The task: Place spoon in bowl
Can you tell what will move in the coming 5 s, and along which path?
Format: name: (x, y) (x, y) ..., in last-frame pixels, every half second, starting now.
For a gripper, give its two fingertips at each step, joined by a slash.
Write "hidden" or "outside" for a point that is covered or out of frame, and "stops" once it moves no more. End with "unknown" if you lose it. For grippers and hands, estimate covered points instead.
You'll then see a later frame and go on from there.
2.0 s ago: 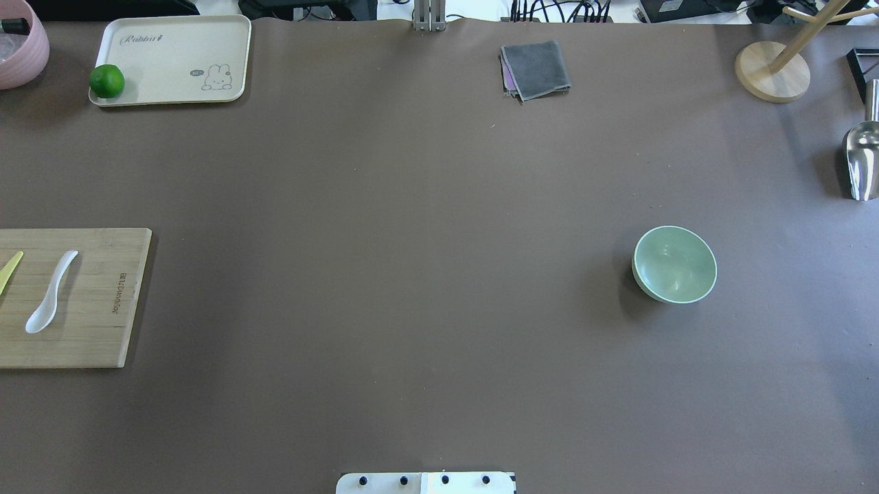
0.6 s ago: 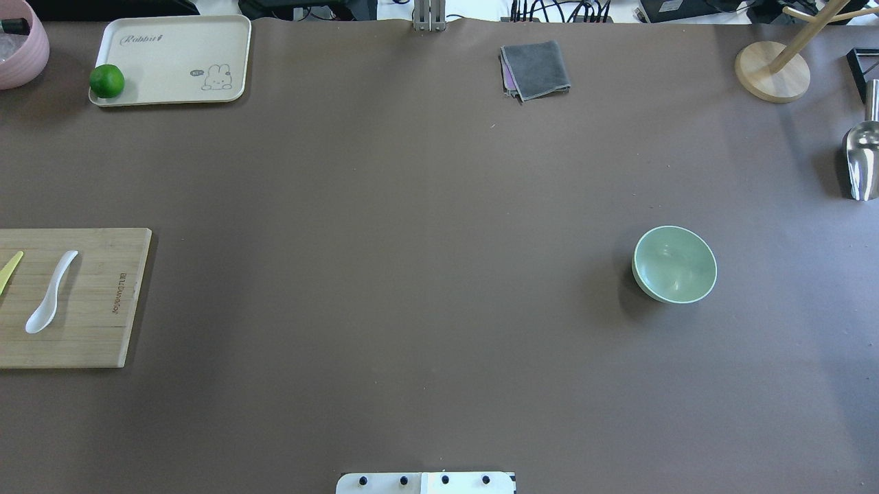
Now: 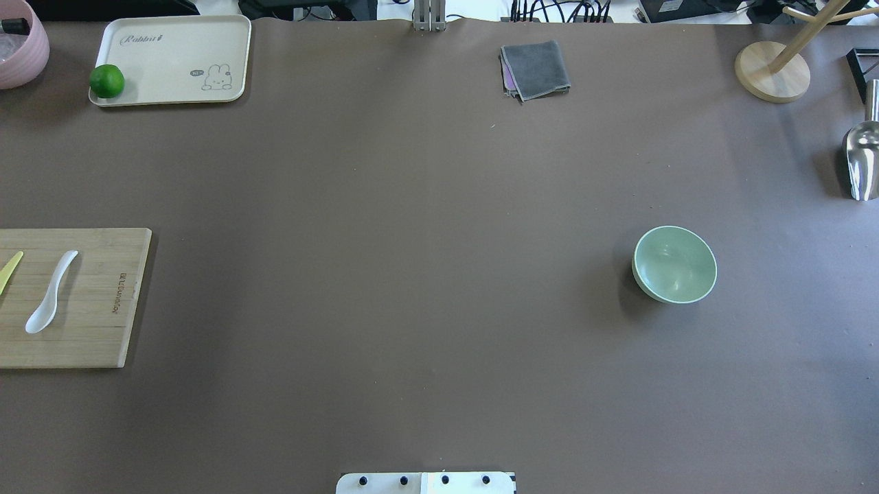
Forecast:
light green bowl: (674, 265) (674, 265) (674, 265) (674, 265) (674, 265) (668, 263) (617, 249) (552, 254) (493, 279) (436, 304) (412, 318)
robot's left gripper: outside outside outside outside outside outside outside/(15, 195) (26, 217)/(74, 220) (48, 229)/(93, 234) (53, 235)/(95, 240) (55, 239)/(92, 243)
robot's right gripper: outside (792, 223)/(840, 234) (722, 241)/(768, 246) (703, 257)/(743, 260) (698, 266)/(725, 267) (700, 265)/(702, 265) (654, 249)/(656, 249) (572, 259)/(574, 259) (508, 287)/(510, 287) (475, 313)/(477, 314) (452, 328)/(454, 328)

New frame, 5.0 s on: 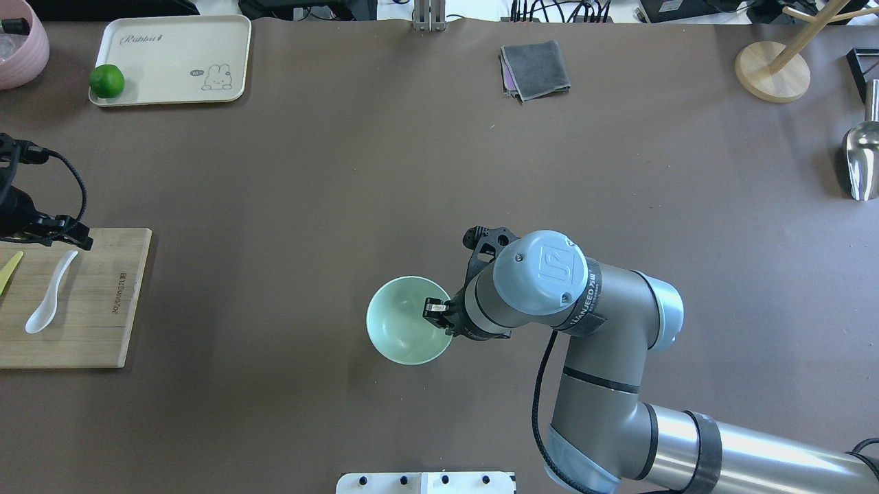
white soup spoon: (51, 294) (51, 294) (51, 294) (65, 292) (135, 281) (205, 270) (276, 264) (350, 298) (398, 322) (401, 318) (403, 311)
robot's left gripper: (55, 240)/(91, 244) (45, 252)/(82, 256) (43, 268)/(78, 272) (54, 275)/(71, 277) (71, 268)/(79, 270) (143, 236)/(151, 238) (283, 244)/(292, 244) (382, 287)/(392, 287) (394, 300)/(403, 300) (379, 297)/(425, 298) (308, 255)/(363, 262)
robot's right gripper: (450, 329)/(453, 329) (445, 332)/(447, 333) (433, 325)/(463, 333) (442, 303)/(497, 317) (483, 283)/(539, 301) (567, 265)/(624, 279) (651, 247)/(708, 252) (723, 235)/(779, 235) (751, 239)/(807, 239) (759, 243)/(815, 243) (784, 233)/(839, 231)

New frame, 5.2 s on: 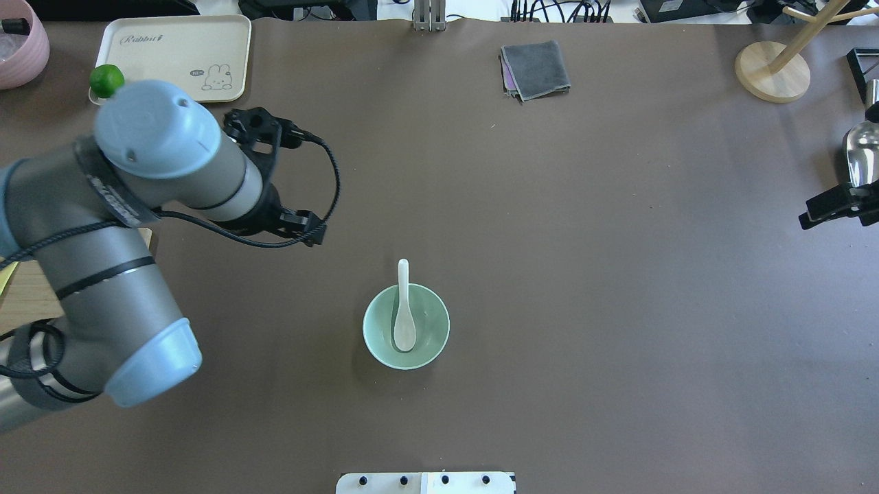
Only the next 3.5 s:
robot's left gripper: (245, 222)/(301, 237) (35, 164)/(87, 191) outside outside outside outside outside outside
robot's right gripper: (806, 223)/(861, 220) (870, 192)/outside outside outside outside stops

